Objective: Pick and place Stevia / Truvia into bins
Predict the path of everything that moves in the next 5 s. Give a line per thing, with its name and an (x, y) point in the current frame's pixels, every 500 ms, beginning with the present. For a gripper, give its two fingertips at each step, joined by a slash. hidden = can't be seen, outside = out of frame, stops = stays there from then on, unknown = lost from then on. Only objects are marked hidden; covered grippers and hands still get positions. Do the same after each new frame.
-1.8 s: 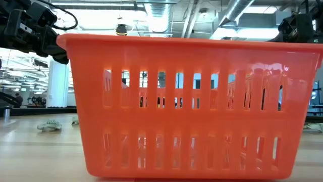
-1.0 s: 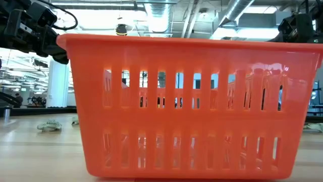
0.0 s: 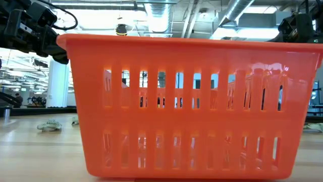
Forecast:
robot's left gripper: (81, 49)/(81, 49) (81, 49)/(81, 49) (83, 40)/(83, 40) (81, 9)/(81, 9) outside (80, 2)/(80, 2) (80, 7)/(80, 7) (81, 14)/(78, 11) (82, 17)/(78, 12) (83, 18)/(78, 12) (83, 20)/(78, 14)
robot's right gripper: (247, 52)/(247, 52) (247, 52)/(247, 52) (247, 52)/(247, 52) (248, 39)/(248, 39) outside (218, 16)/(218, 16) (210, 48)/(210, 48) (205, 62)/(205, 62) (200, 67)/(197, 70) (192, 55)/(186, 65) (192, 88)/(187, 93)

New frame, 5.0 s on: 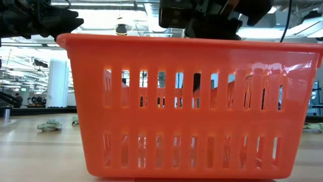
orange plastic basket: (191, 107) (187, 109) (183, 110) (181, 111) stops
crumpled sweetener packet: hidden hidden hidden (240, 119) (240, 119) (240, 119) (240, 119) (240, 119) (240, 119) (238, 118) (228, 110)
robot's left gripper: (83, 20)/(78, 14) (83, 20)/(79, 15) (84, 22)/(81, 17) (86, 23)/(83, 19) (86, 22)/(83, 18) (83, 18)/(78, 14) (84, 24)/(80, 20) (84, 23)/(80, 20) (84, 24)/(80, 20) (85, 21)/(81, 17) (86, 21)/(83, 17)
robot's right gripper: (192, 88)/(187, 93) (187, 107)/(187, 107) (186, 110)/(186, 109) (183, 88)/(183, 88) (204, 79)/(208, 80) (222, 96)/(226, 97) (231, 107)/(233, 106) (232, 113)/(233, 113) (230, 117)/(231, 116) (227, 116)/(228, 116) (227, 116)/(227, 116)

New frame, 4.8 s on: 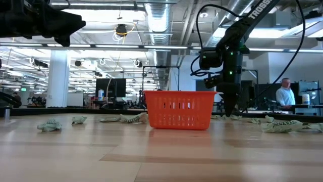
crumpled sweetener packet: (237, 118) (216, 98) (195, 95) (176, 117) (173, 121) stops
crumpled sweetener packet: (110, 119) (110, 119) (110, 119) (110, 119) (110, 119) (110, 119) (110, 119) (110, 119) (113, 118) (135, 70) (155, 80)
robot's left gripper: (85, 22)/(82, 18) (86, 18)/(83, 14) (86, 29)/(84, 25) (89, 37)/(86, 33) (108, 52)/(107, 50) (116, 86)/(113, 84) (110, 117)/(108, 117) (105, 125)/(104, 125) (106, 125)/(106, 125) (135, 75)/(135, 75) (165, 81)/(165, 81)
robot's right gripper: (228, 116)/(228, 116) (220, 107)/(220, 107) (183, 70)/(183, 71) (183, 86)/(183, 89) (200, 75)/(201, 77) (224, 78)/(225, 80) (227, 77)/(229, 78) (226, 76)/(227, 77) (226, 76)/(227, 77) (240, 82)/(241, 83) (266, 86)/(267, 88)

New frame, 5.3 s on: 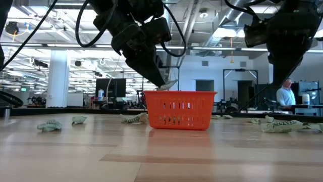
crumpled sweetener packet: (167, 85) (170, 121) stops
crumpled sweetener packet: (283, 126) (283, 126) (283, 126) (280, 126) (276, 126) (264, 117) (212, 73) (185, 96) (182, 117) (182, 120) (182, 120)
crumpled sweetener packet: (79, 120) (79, 120) (79, 120) (79, 120) (79, 120) (79, 120) (79, 120) (79, 120) (79, 120) (83, 116) (91, 108)
robot's left gripper: (164, 87)/(164, 87) (156, 90)/(153, 87) (127, 89)/(121, 86) (130, 66)/(125, 62) (131, 66)/(126, 62) (129, 63)/(125, 61) (124, 67)/(120, 65) (95, 96)/(88, 95) (82, 109)/(71, 109) (83, 123)/(70, 124) (81, 122)/(77, 122)
robot's right gripper: (277, 86)/(277, 88) (295, 83)/(293, 87) (282, 93)/(279, 97) (292, 120)/(287, 119) (291, 129)/(286, 127) (283, 122)/(283, 122) (218, 63)/(217, 63) (196, 64)/(195, 65) (197, 68)/(195, 71) (206, 73)/(205, 75) (256, 88)/(254, 87)

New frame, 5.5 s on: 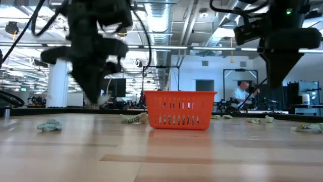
crumpled sweetener packet: (99, 100) (157, 51) (169, 67) (173, 103) (174, 118) stops
crumpled sweetener packet: (310, 128) (310, 128) (310, 128) (310, 128) (310, 128) (310, 128) (310, 128) (293, 118) (250, 92) (207, 66) (187, 87)
robot's left gripper: (95, 104)/(95, 104) (160, 46)/(160, 46) (168, 69)/(168, 69) (175, 85)/(173, 84) (151, 74)/(146, 69) (123, 81)/(115, 75) (121, 83)/(114, 77) (118, 84)/(111, 79) (115, 80)/(109, 76) (117, 80)/(108, 76) (122, 82)/(114, 78)
robot's right gripper: (274, 89)/(272, 88) (295, 94)/(293, 93) (306, 99)/(303, 99) (305, 99)/(303, 99) (315, 98)/(305, 98) (319, 113)/(305, 111) outside/(312, 129) (313, 131)/(312, 130) (284, 104)/(284, 103) (206, 64)/(206, 64) (193, 64)/(193, 66)

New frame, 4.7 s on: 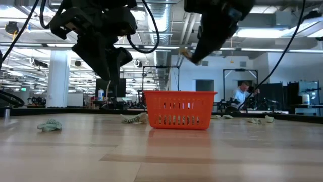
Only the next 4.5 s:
crumpled sweetener packet: (190, 56) (185, 108) (184, 119) stops
crumpled sweetener packet: hidden hidden hidden hidden hidden hidden hidden hidden (220, 76) (183, 97)
robot's left gripper: (117, 84)/(108, 80) (123, 82)/(115, 78) (123, 82)/(115, 79) (123, 82)/(114, 80) (124, 82)/(114, 80) (124, 82)/(114, 80) (121, 84)/(111, 82) (107, 92)/(98, 91) (118, 82)/(106, 79) (125, 78)/(114, 75)
robot's right gripper: (195, 62)/(194, 62) (200, 66)/(199, 69) (296, 78)/(291, 79) outside outside outside outside (304, 103)/(304, 103) (202, 70)/(202, 70) (178, 71)/(178, 72)

